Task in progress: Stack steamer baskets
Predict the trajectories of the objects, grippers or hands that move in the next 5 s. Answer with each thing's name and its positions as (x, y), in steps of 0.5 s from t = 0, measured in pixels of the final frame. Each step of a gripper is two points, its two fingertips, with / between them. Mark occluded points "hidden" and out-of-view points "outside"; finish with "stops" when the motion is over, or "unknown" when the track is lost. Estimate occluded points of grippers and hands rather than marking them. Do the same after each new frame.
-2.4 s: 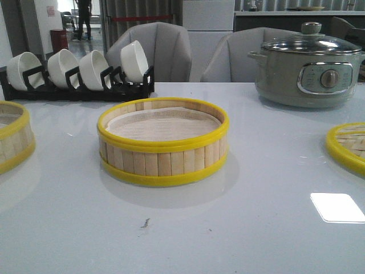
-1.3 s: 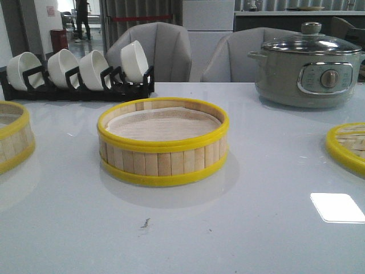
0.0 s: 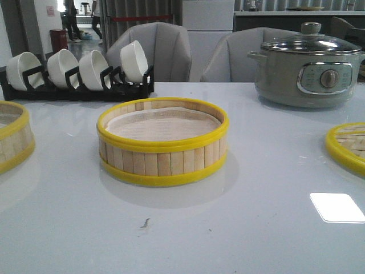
left gripper: outside outside outside outside outside outside outside outside outside (0, 80)/(15, 84) (1, 126)/(33, 136)

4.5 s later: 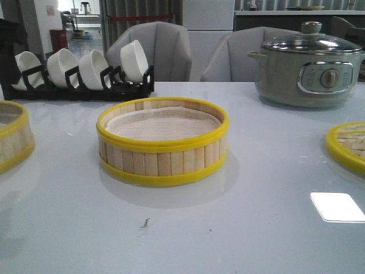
bamboo steamer basket with yellow rims: (14, 136) (14, 136) (19, 119) (131, 69) (165, 103) (161, 105) (160, 105) (161, 107) (162, 110) stops
left gripper: (0, 80)/(15, 84) (1, 128)/(34, 138) (29, 105)/(41, 108) (175, 47)/(186, 49) (215, 100)/(228, 103) (210, 102)/(223, 106) (209, 103)/(221, 107) (210, 102)/(226, 107) (209, 99)/(230, 106) outside outside

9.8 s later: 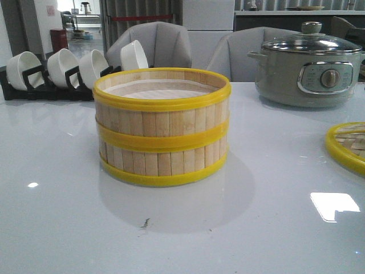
woven steamer lid with yellow rim: (348, 147) (315, 65) (194, 46) (163, 69) (162, 77) (162, 79) stops
right gripper: outside (304, 28)/(323, 25) (190, 23)/(207, 22) (156, 46)/(173, 44) (153, 41)/(174, 39) (151, 26)/(175, 25) (149, 11)/(177, 11) outside outside outside outside

